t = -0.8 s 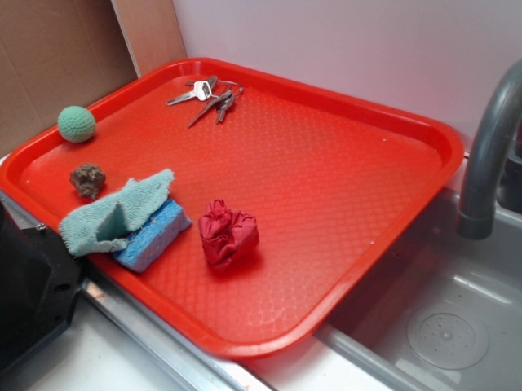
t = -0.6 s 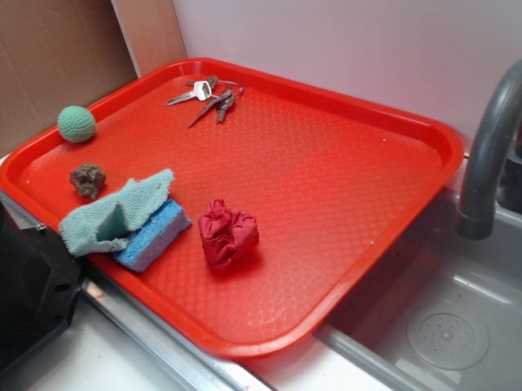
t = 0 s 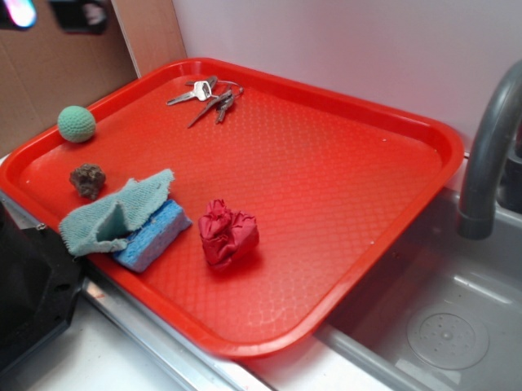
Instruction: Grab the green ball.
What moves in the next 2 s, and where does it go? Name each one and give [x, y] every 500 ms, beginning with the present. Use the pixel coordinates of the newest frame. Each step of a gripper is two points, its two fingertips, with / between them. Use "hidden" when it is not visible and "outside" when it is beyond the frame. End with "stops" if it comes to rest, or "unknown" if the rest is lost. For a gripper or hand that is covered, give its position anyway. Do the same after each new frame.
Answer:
green ball: [77, 124] [77, 124] [77, 124] [80, 126] [80, 91]
robot's right gripper: [46, 35]/[103, 39] [65, 83]/[124, 65] [51, 115]/[103, 95] [67, 129]/[107, 118] [75, 88]/[106, 81]

